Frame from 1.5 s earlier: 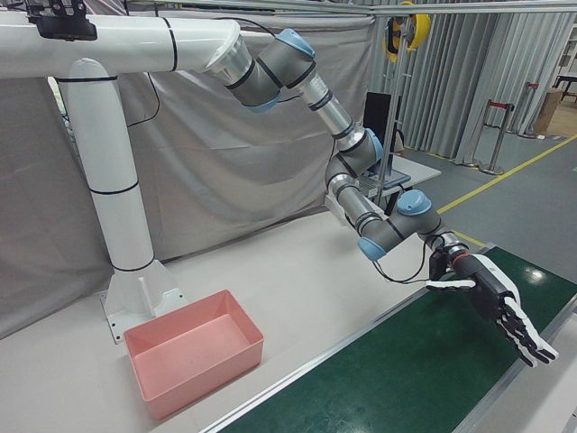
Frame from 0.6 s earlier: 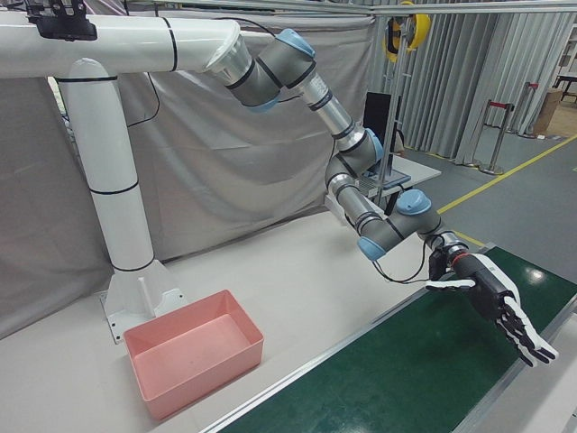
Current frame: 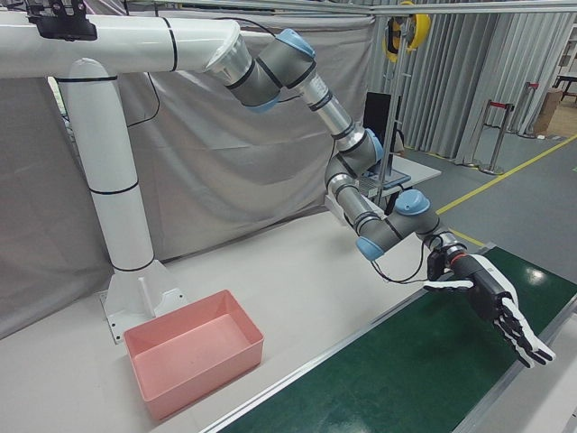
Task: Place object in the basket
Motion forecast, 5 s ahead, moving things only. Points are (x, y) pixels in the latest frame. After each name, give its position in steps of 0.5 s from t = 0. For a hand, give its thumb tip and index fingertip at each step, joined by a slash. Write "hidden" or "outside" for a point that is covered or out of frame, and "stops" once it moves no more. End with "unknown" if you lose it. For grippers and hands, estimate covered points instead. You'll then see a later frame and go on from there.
five-fingered robot hand: (424, 284)/(554, 356) (418, 285)/(546, 358) (416, 285)/(544, 359) (415, 284)/(543, 358) stops

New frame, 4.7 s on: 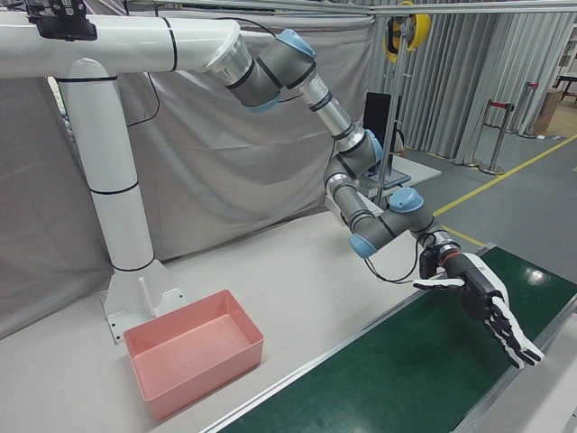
plastic drink bottle with yellow cap: hidden hidden hidden hidden hidden hidden (253, 431) (267, 427) (281, 423) (294, 416) (306, 410)
five-fingered robot hand: (413, 282)/(542, 356) (412, 281)/(541, 354) (412, 279)/(539, 352) (407, 279)/(532, 353) (387, 282)/(507, 361) (368, 285)/(482, 368) (351, 291)/(463, 379) (338, 299)/(449, 394) (330, 309)/(442, 410) (329, 320)/(443, 427) (320, 324)/(429, 430)

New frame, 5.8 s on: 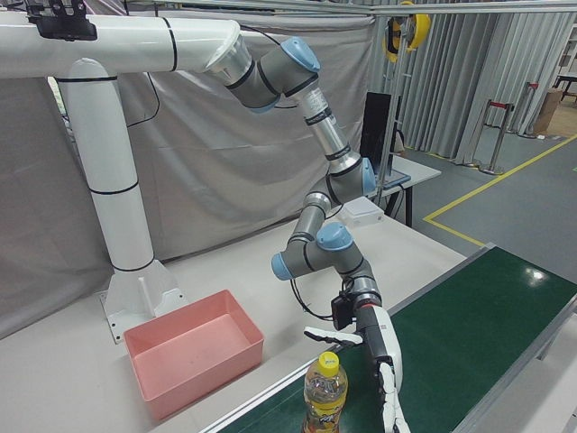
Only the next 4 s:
plastic drink bottle with yellow cap: (325, 400) (333, 395) (331, 387) (296, 370) (261, 352) (235, 329) (211, 303) (197, 289) (214, 322)
five-fingered robot hand: (305, 331)/(406, 431) (299, 340)/(365, 427) (288, 344)/(324, 416) (264, 331)/(282, 393) (239, 318)/(239, 369) (217, 299)/(210, 343) (196, 277)/(185, 316) (180, 258)/(166, 297) (184, 248)/(165, 306)

